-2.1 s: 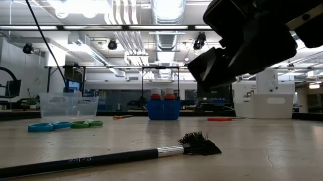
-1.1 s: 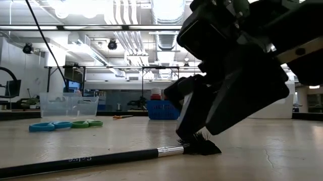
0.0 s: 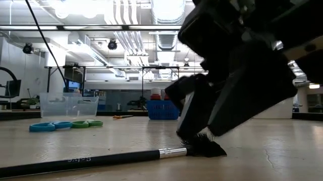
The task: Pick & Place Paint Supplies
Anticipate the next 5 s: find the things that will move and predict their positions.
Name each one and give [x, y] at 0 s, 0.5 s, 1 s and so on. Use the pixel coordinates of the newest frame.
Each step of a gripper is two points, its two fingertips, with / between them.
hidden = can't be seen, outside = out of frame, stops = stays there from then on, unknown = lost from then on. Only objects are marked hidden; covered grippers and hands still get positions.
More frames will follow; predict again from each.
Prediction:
black-bristled paintbrush: [113, 159] [113, 159] [113, 160] [115, 162] [116, 164] [115, 163] [119, 156] [141, 128] [171, 86] [195, 71] [217, 61]
robot's right gripper: [215, 130]/[186, 136] [214, 174]/[183, 173] [224, 180]/[193, 178] outside outside [209, 173]/[208, 173] [197, 148]/[197, 148] [208, 112]/[208, 111] [213, 86]/[213, 86] [221, 72]/[221, 72] [235, 63]/[235, 63]

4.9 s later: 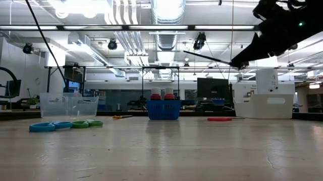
black-bristled paintbrush: [214, 59] [230, 70] [243, 81] hidden hidden hidden hidden hidden hidden hidden hidden
robot's right gripper: [232, 62]/[232, 62] [244, 70]/[244, 70] [255, 82]/[255, 82] [267, 87]/[267, 87] [278, 93]/[278, 93] [279, 92]/[279, 92] [279, 92]/[279, 92] [279, 93]/[279, 93] [277, 92]/[277, 92] stops

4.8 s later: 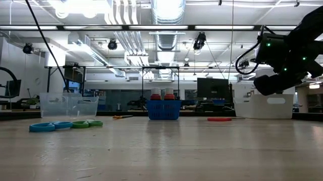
robot's left gripper: outside outside outside outside outside outside outside outside [112, 43]/[112, 43] [110, 83]/[113, 84] [112, 94]/[116, 93]
robot's right gripper: [277, 91]/[277, 91] [277, 93]/[277, 93] [276, 93]/[277, 93] [275, 93]/[285, 90] [271, 95]/[285, 91] [269, 94]/[278, 92] [246, 81]/[250, 80] [216, 52]/[215, 53] [222, 36]/[218, 38] stops

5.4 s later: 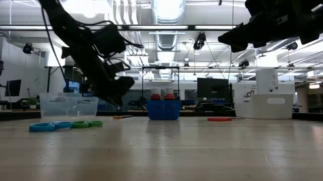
orange-bristled paintbrush: [123, 117] [123, 117] [123, 116] [126, 115] [135, 81] [153, 32] [168, 4] [172, 1] stops
robot's left gripper: [118, 105]/[122, 106] [115, 115]/[119, 117] [114, 119]/[116, 119] [112, 117]/[112, 117] [116, 88]/[116, 88] [147, 22]/[147, 22] [162, 5]/[162, 5] outside [171, 1]/[171, 1] stops
robot's right gripper: [222, 38]/[218, 40] [223, 40]/[219, 43] [223, 40]/[219, 43] [223, 40]/[219, 43] [223, 40]/[219, 42] [222, 28]/[218, 31] [227, 0]/[219, 7] outside/[214, 3] outside outside outside

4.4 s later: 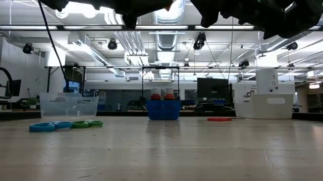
orange-bristled paintbrush: [173, 1] [173, 1] [174, 1] [178, 2] [187, 7] [214, 34] [241, 61] [254, 78] [261, 89] [261, 96] hidden
robot's left gripper: [171, 1]/[171, 1] [170, 1]/[171, 1] [170, 1]/[170, 1] [168, 14]/[168, 7] [150, 39]/[147, 30] [147, 44]/[145, 34] [146, 46]/[144, 37] stops
robot's right gripper: outside outside outside outside outside [219, 34]/[219, 34] [237, 63]/[238, 63] [257, 80]/[257, 79] [259, 93]/[259, 93] [259, 98]/[260, 97] [262, 99]/[262, 99]

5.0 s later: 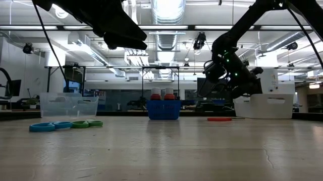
robot's right gripper: [262, 99]/[262, 99] [261, 101]/[262, 98] [256, 93]/[259, 88] [221, 59]/[224, 61] [235, 66]/[230, 68] [231, 70]/[226, 70] [228, 76]/[222, 76] [230, 101]/[224, 100] [227, 114]/[221, 113] [226, 117]/[220, 116] [227, 122]/[222, 121]

